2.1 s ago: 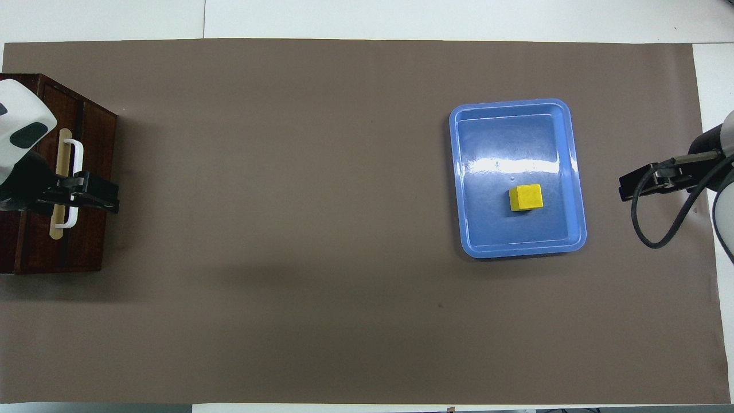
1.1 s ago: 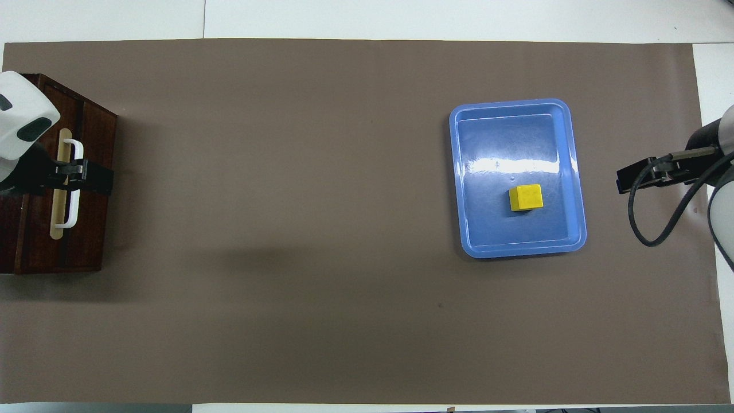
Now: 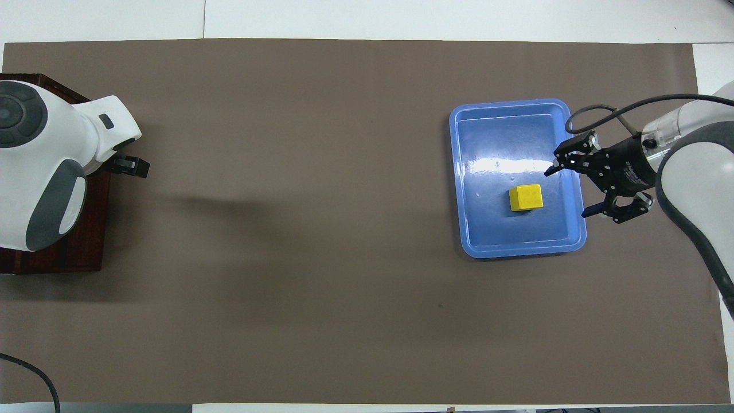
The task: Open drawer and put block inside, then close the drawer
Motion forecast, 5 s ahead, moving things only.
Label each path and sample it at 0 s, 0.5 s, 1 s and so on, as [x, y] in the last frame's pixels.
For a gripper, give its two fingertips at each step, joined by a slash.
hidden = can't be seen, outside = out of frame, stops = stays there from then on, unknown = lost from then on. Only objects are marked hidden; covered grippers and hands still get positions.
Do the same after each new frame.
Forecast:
yellow block: [526, 197] [526, 197] [526, 197] [526, 197] [526, 197] [526, 197] [525, 197] [511, 193] [464, 173] [408, 168] [361, 174]
wooden drawer with white handle: [50, 180] [50, 180] [50, 180] [50, 180] [70, 179] [88, 179] stops
robot's left gripper: [123, 167]/[71, 157] [124, 171]/[73, 161] [119, 171]/[68, 159] [122, 173]/[71, 161] [175, 170]/[126, 162] [203, 175]/[155, 168] [213, 174]/[165, 169] [215, 154]/[164, 164] [227, 142]/[194, 181] [238, 139]/[234, 189] [298, 147]/[304, 195]
robot's right gripper: [559, 209]/[538, 166] [547, 215]/[534, 175] [546, 211]/[534, 172] [542, 213]/[531, 173] [540, 214]/[529, 176] [539, 215]/[528, 177] [532, 210]/[525, 184] [525, 206]/[519, 183] [490, 176]/[483, 151] [403, 181]/[396, 154] [357, 192]/[352, 163]

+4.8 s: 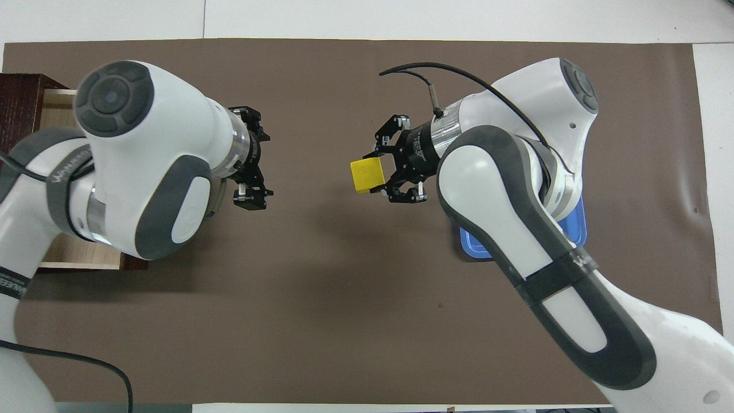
yellow block: [367, 174] [352, 174] [343, 173] [344, 173] [345, 173] [340, 172] [263, 160] [127, 147] [74, 172] [107, 200] [105, 200]
robot's left gripper: [281, 143]/[285, 193] [310, 152]/[318, 200] [319, 150]/[328, 198] [329, 152]/[337, 199] [332, 161]/[337, 189] [332, 162]/[337, 190] [276, 144]/[280, 174] [91, 134]/[91, 167] [84, 169]/[84, 197] [96, 175]/[95, 213] [145, 151]/[135, 200]
robot's right gripper: [365, 190]/[358, 162] [354, 186]/[351, 157] [348, 188]/[346, 159] [349, 188]/[346, 159] [349, 188]/[347, 159] [352, 193]/[349, 150] [366, 186]/[364, 136] [471, 184]/[449, 137] [588, 192]/[541, 165] [666, 177]/[608, 176] [686, 178]/[625, 184]

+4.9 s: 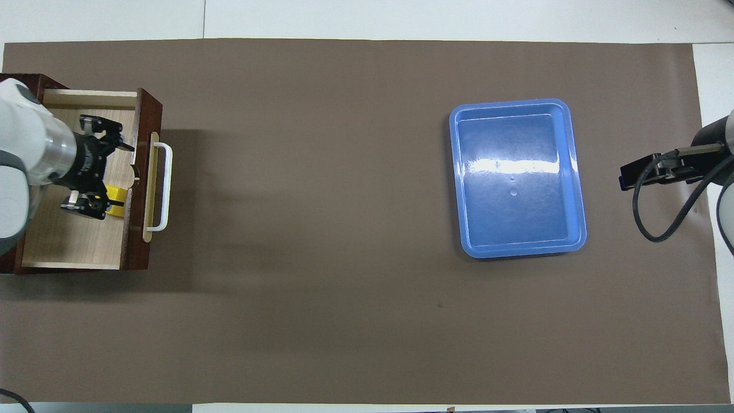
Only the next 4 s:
yellow block: [107, 200] [98, 201] [68, 201] hidden hidden hidden hidden hidden hidden
wooden drawer with white handle: [93, 179] [87, 179] [71, 179] [55, 180] stops
robot's left gripper: [130, 149]/[120, 199] [153, 163]/[143, 209] [92, 157]/[87, 204] [59, 159]/[49, 206] [73, 156]/[46, 203] [116, 187]/[62, 213] [126, 197]/[68, 211] [130, 199]/[70, 210] [120, 198]/[60, 204]
robot's right gripper: [686, 176]/[625, 182] [689, 189]/[630, 193] [699, 188]/[637, 192] [701, 195]/[639, 199] stops

